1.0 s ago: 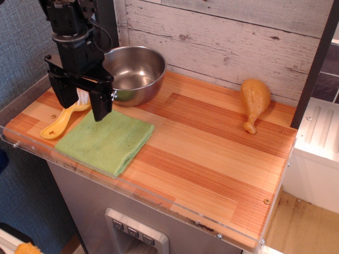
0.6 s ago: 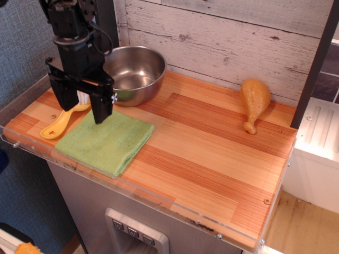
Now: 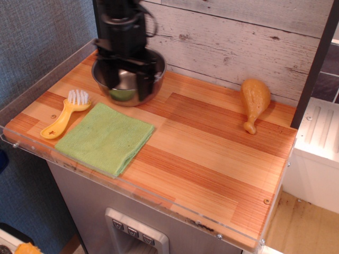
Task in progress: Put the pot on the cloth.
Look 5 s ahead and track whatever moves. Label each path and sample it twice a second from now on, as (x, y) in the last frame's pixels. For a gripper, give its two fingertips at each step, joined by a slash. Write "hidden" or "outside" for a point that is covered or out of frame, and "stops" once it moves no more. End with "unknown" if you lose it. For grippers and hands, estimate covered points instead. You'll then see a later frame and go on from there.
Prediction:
stainless steel pot: (129, 76) (129, 76) (126, 75) (117, 74) (88, 72) (87, 91) (87, 110) (87, 115) (86, 121) (94, 124) (97, 126)
black robot gripper: (112, 88)/(143, 100) (135, 83)/(158, 94) (145, 91)/(155, 99) (138, 91)/(144, 97) (110, 89)/(117, 95) (108, 115)/(115, 121) (106, 135)/(114, 141) (105, 142)/(113, 148) (104, 148)/(111, 155) (111, 150)/(118, 157) (100, 138)/(121, 157)

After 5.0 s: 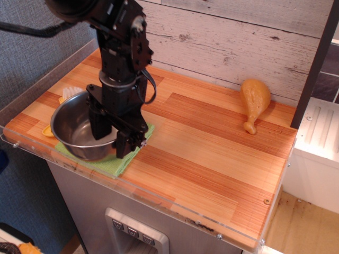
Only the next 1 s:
black robot gripper: (100, 138)/(121, 157) (91, 125)/(118, 143) (82, 112)/(115, 128)

